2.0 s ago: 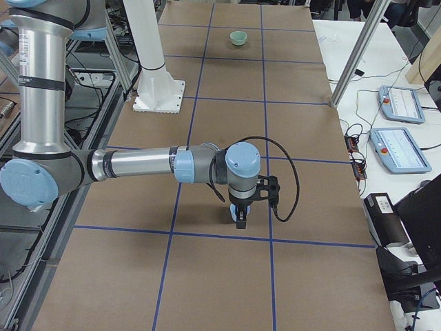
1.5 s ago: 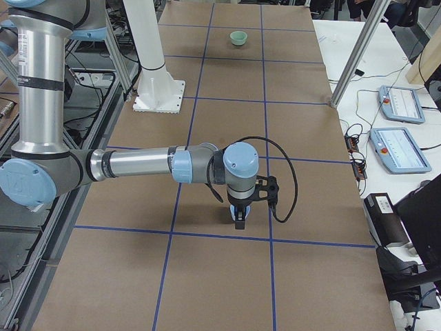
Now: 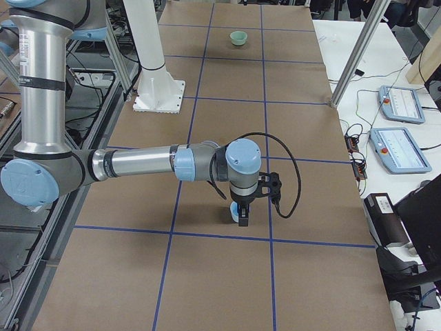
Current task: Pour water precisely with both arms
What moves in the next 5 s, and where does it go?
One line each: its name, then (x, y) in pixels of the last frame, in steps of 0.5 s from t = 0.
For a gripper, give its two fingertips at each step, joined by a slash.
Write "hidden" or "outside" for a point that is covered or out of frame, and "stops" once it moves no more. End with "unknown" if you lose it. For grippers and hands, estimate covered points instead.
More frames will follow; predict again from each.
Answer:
pale green bowl: (238, 38) (238, 38) (238, 38) (238, 38) (240, 38) (246, 37) (252, 35) (253, 52) (252, 75) (251, 95) (251, 96)
robot's left gripper: (246, 2)/(245, 7) (245, 15)/(245, 19) (240, 28)/(240, 33) (238, 33)/(238, 37) (237, 37)/(237, 38) (238, 34)/(239, 35) (248, 31)/(249, 31) (248, 57)/(249, 57) (246, 85)/(246, 85) (246, 93)/(246, 93) (247, 91)/(248, 93)
robot's right gripper: (243, 196)/(243, 221) (243, 196)/(243, 221) (243, 196)/(243, 221) (243, 196)/(244, 221) (244, 195)/(244, 220) (243, 195)/(244, 220) (243, 196)/(244, 220) (243, 196)/(244, 220) (243, 196)/(244, 220) (246, 194)/(247, 219) (250, 192)/(252, 216)

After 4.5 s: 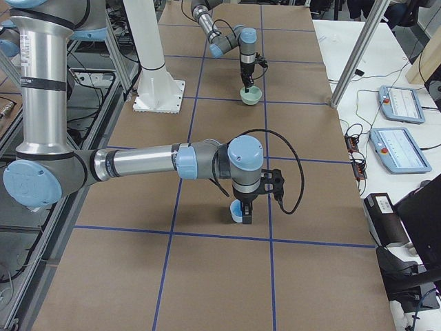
robot's left gripper: (246, 92)/(246, 93) (247, 92)/(248, 93) (250, 77)/(256, 83) (254, 63)/(261, 69) stops
robot's right gripper: (245, 194)/(246, 219) (250, 191)/(252, 216) (243, 200)/(244, 225) (225, 205)/(224, 229) (216, 204)/(211, 225) (217, 200)/(211, 220) (222, 201)/(216, 220) (229, 200)/(223, 218) (233, 202)/(228, 219) (235, 201)/(231, 218) (236, 203)/(232, 220)

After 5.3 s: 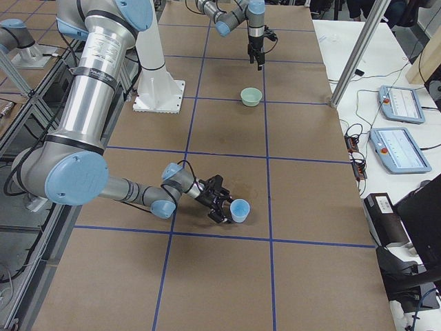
light blue cup: (240, 210) (240, 210) (240, 210) (240, 210) (250, 195) (265, 166) (281, 136) (278, 111) (267, 103) (255, 96) (244, 92)
robot's left gripper: (252, 65)/(259, 71) (252, 65)/(258, 71) (251, 65)/(258, 71) (252, 65)/(258, 71) (252, 65)/(258, 71) (251, 64)/(258, 70) (252, 58)/(256, 65) (255, 46)/(257, 53) (257, 38)/(259, 45) stops
robot's right gripper: (236, 205)/(232, 222) (236, 206)/(233, 223) (239, 207)/(236, 224) (244, 206)/(241, 223) (250, 207)/(248, 220) (268, 186)/(268, 200) (281, 140)/(288, 152) (272, 108)/(281, 118) (260, 102)/(269, 111) (251, 94)/(260, 102) (241, 90)/(250, 96)

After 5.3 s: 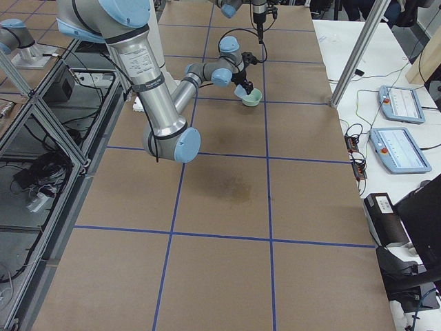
light blue cup: (242, 90) (242, 92) (241, 93) (239, 93) (240, 92) (241, 91) (243, 89) (252, 84) (261, 83) (262, 112) (263, 142)
robot's right gripper: (240, 89)/(249, 94) (239, 92)/(248, 97) (239, 94)/(247, 99) (237, 94)/(245, 98) (236, 93)/(245, 98) (236, 93)/(246, 97) (240, 91)/(250, 95) (247, 88)/(256, 93) (261, 78)/(268, 86) (271, 106)/(273, 115) (271, 143)/(267, 153)

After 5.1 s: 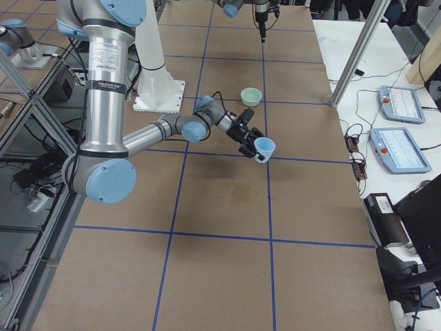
light blue cup: (263, 150) (253, 161) (243, 172) (240, 176) (239, 178) stops
robot's left gripper: (261, 35)/(262, 43) (261, 36)/(262, 44) (261, 36)/(262, 44) (261, 36)/(262, 44) (261, 36)/(262, 44) (261, 36)/(262, 44) (261, 36)/(262, 44) (261, 36)/(262, 44) (261, 36)/(262, 44) (260, 38)/(262, 45) (256, 53)/(259, 59)
robot's right gripper: (269, 150)/(264, 160) (255, 162)/(250, 172) (249, 172)/(243, 182) (245, 179)/(240, 188) (244, 179)/(239, 188) (244, 179)/(238, 192) (243, 177)/(237, 192) (241, 173)/(235, 188) (240, 167)/(233, 182) (239, 157)/(233, 172) (252, 152)/(249, 166)

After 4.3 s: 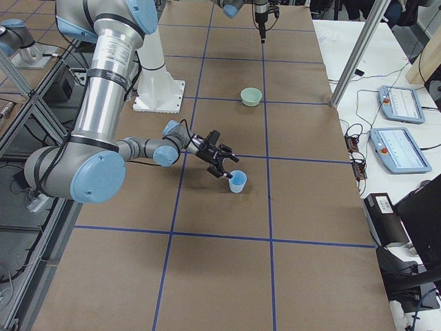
pale green bowl: (251, 97) (251, 97) (251, 97) (251, 97) (251, 97) (251, 97) (251, 96) (259, 88) (263, 74) (259, 54) (249, 42)
robot's left gripper: (261, 36)/(262, 44) (258, 47)/(261, 54) (250, 64)/(253, 69) (243, 79)/(247, 85) (241, 86)/(245, 94) (244, 89)/(246, 94) (246, 91)/(248, 95) (252, 90)/(252, 90) (261, 71)/(261, 72) (257, 47)/(257, 47) (248, 36)/(248, 36)
robot's right gripper: (239, 162)/(233, 177) (246, 152)/(242, 166) (259, 156)/(258, 171) (263, 174)/(266, 191) (258, 186)/(262, 205) (257, 189)/(261, 209) (257, 190)/(261, 210) (256, 189)/(259, 209) (249, 193)/(251, 215) (238, 197)/(237, 221) (231, 197)/(230, 221)

